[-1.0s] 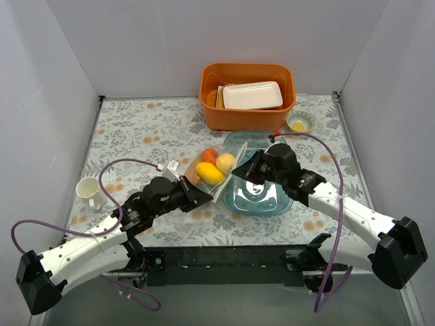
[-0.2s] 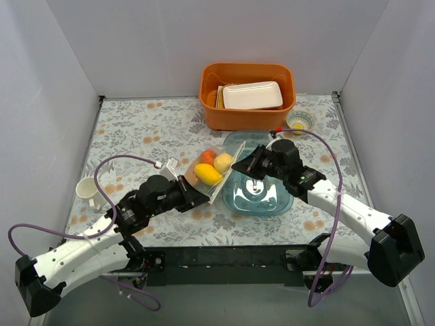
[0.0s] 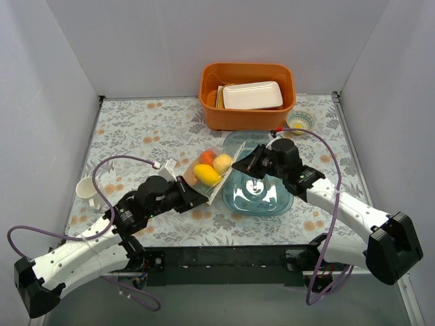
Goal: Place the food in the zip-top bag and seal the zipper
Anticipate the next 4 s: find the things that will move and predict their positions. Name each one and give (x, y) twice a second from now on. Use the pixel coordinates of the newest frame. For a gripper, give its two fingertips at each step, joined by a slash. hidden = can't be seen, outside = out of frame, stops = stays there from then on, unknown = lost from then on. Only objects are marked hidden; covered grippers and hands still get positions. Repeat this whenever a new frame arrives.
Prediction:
clear zip-top bag of food: (208, 174) (207, 175) (206, 177) (205, 178) (204, 179) (205, 182) stops
robot's left gripper: (207, 199)/(208, 198) (205, 200)/(206, 199) (202, 202)/(202, 201) (198, 203)/(199, 203) (197, 204)/(198, 203) (189, 206)/(204, 199) (182, 170)/(205, 165) (163, 131)/(185, 122) (163, 122)/(186, 115)
robot's right gripper: (234, 165)/(234, 165) (236, 163)/(236, 163) (240, 160)/(240, 160) (244, 153)/(244, 153) (244, 152)/(244, 152) (247, 134)/(261, 141) (284, 138)/(302, 145) (295, 146)/(314, 153) (297, 151)/(317, 157)

